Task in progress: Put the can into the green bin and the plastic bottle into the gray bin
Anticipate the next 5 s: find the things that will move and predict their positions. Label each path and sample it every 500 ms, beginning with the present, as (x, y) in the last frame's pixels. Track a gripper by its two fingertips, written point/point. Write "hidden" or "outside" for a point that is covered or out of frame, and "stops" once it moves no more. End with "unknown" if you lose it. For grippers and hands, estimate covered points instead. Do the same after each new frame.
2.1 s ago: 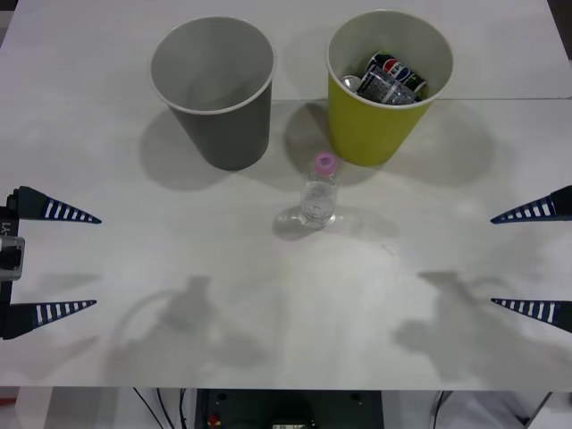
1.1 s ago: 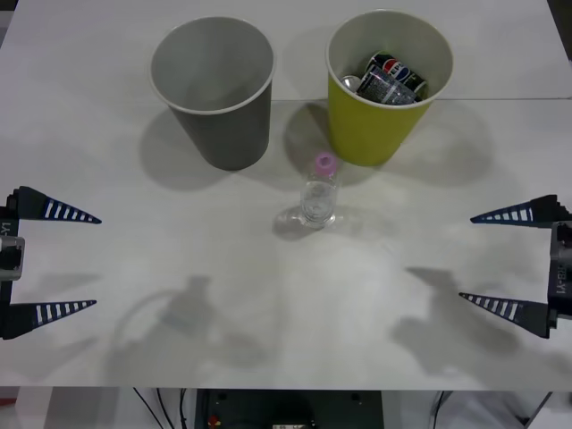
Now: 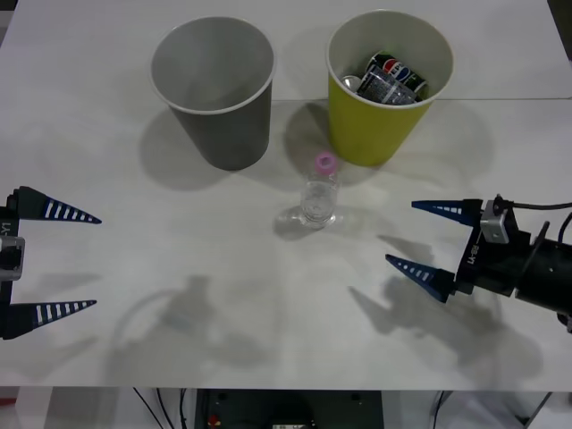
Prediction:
clear plastic bottle with pink cap: (321, 191) (321, 191) (321, 191) (321, 191) (321, 191) (323, 189) (332, 192) (344, 197) (359, 187) (371, 169) (336, 98)
robot's right gripper: (389, 254)/(413, 206) (356, 234)/(385, 191) (328, 222)/(360, 182) (303, 209)/(338, 171) (298, 203)/(328, 171) (312, 188)/(316, 184) (321, 187)/(323, 185) (331, 198)/(333, 195) (352, 198)/(355, 195) (358, 171)/(361, 168) (323, 103)/(325, 99)

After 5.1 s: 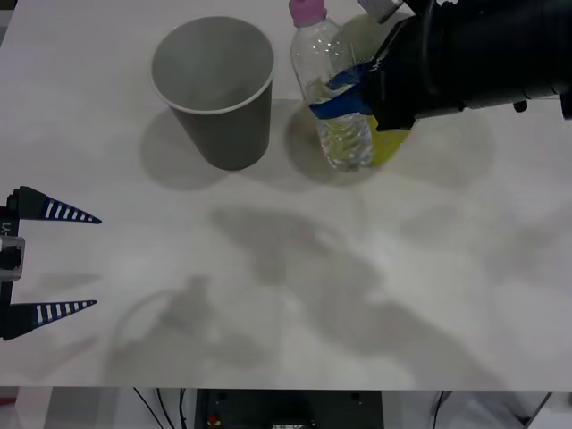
clear plastic bottle with pink cap: (331, 88) (281, 48) (231, 8) (209, 15) (201, 20) (223, 84) (228, 97) stops
robot's right gripper: (316, 91)/(318, 88) (250, 4)/(253, 2) outside (190, 3)/(194, 0) (170, 8)/outside (214, 2)/outside (311, 70)/(339, 20) (387, 148)/(398, 86) (441, 218)/(445, 149) (473, 286)/(471, 211) (479, 291)/(478, 216)

